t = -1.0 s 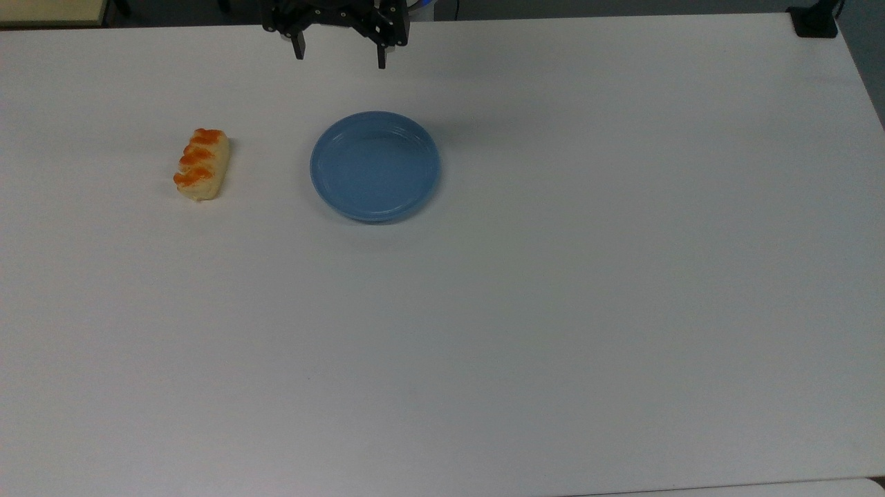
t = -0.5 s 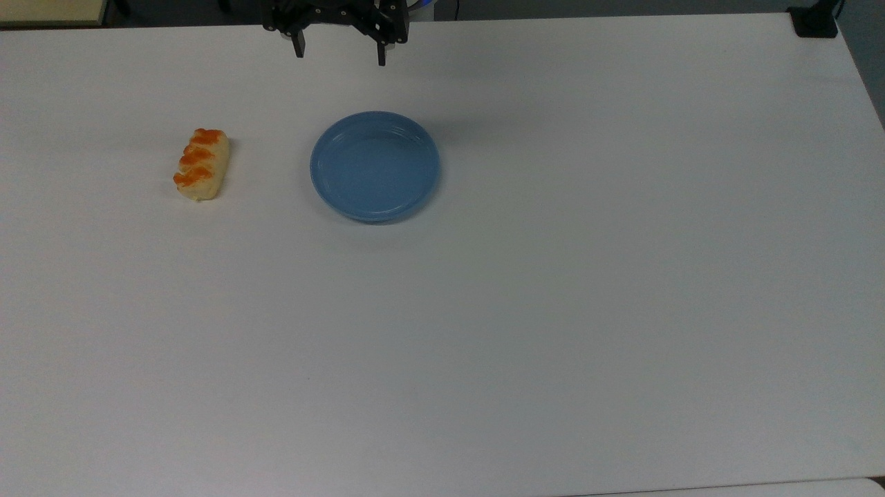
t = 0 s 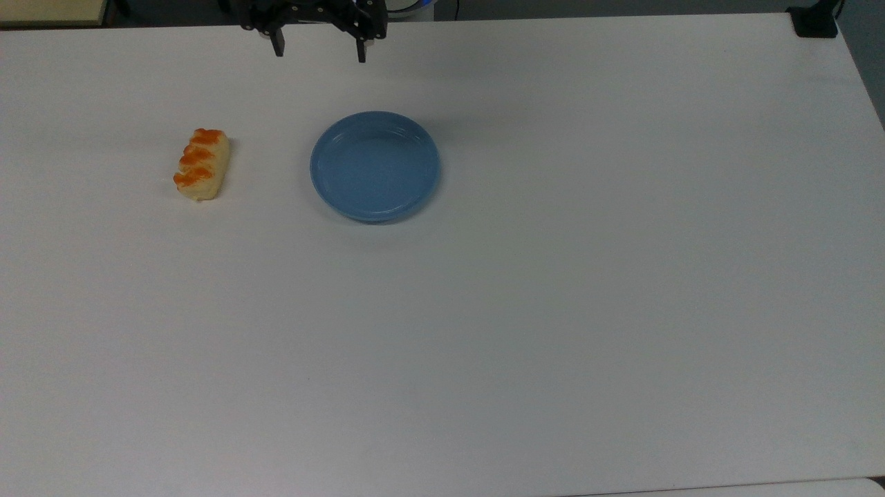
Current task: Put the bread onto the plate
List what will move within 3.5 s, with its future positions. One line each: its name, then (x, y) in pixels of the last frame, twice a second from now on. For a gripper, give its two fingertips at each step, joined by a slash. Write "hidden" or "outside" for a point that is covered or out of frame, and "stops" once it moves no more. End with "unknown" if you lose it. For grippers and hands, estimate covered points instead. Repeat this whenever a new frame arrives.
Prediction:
toasted bread roll: (202, 164) (202, 164) (202, 164) (210, 163) (273, 164) (358, 166) (370, 166) (362, 168)
gripper: (283, 49)/(357, 54) (177, 89)/(247, 94) (168, 157)/(227, 166) (184, 167)/(219, 172) (246, 158)/(277, 159) (350, 165)/(382, 164) (351, 162)/(397, 160) (354, 125)/(419, 124)

